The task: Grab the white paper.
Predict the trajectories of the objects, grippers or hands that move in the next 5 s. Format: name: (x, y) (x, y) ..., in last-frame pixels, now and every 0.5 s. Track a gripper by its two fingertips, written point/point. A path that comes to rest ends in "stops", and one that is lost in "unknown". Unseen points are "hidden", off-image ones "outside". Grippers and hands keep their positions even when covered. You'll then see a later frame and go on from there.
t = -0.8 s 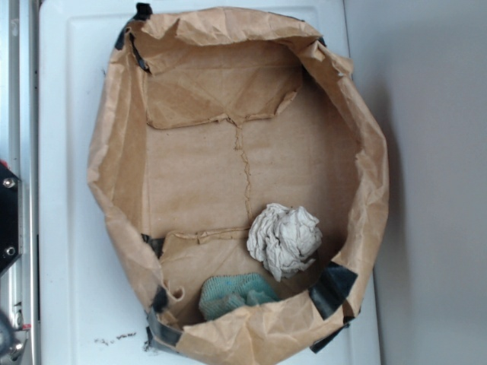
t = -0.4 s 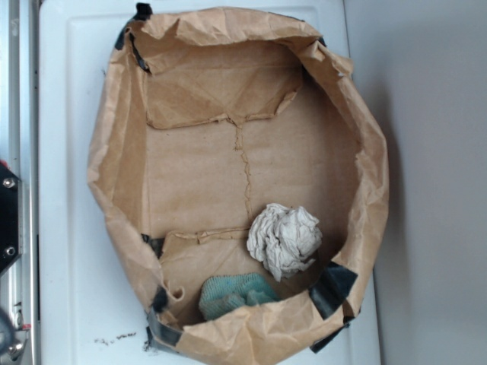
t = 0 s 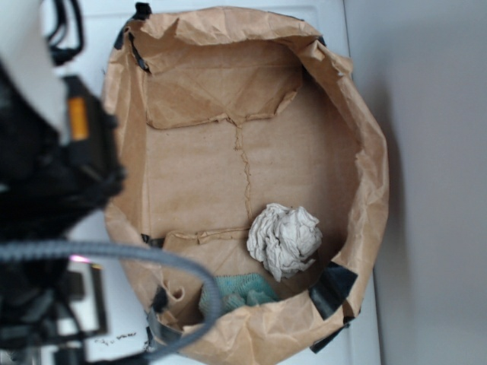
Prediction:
teal cloth: (238, 300) (238, 300) (238, 300) (238, 300) (238, 303) (232, 310) (225, 318) (217, 315) (208, 306) stops
black robot gripper: (85, 263)/(76, 171) (152, 255)/(136, 174) (219, 248)/(197, 177) (275, 250)/(248, 187) (289, 289)/(265, 227) (269, 298)/(241, 234) (249, 308)/(217, 242) (282, 256)/(250, 196) (352, 163)/(322, 114) (283, 239)/(255, 166) (282, 260)/(260, 189)

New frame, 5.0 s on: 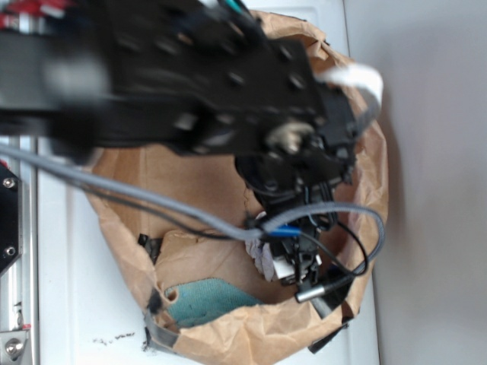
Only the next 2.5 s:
crumpled white paper: (282, 241) hidden hidden (289, 236) (324, 211) (353, 192)
black robot gripper: (282, 260)/(260, 189) (280, 307)/(270, 234) (278, 291)/(271, 223) (273, 265)/(263, 213) (301, 235)/(290, 189) (323, 211)/(312, 170)

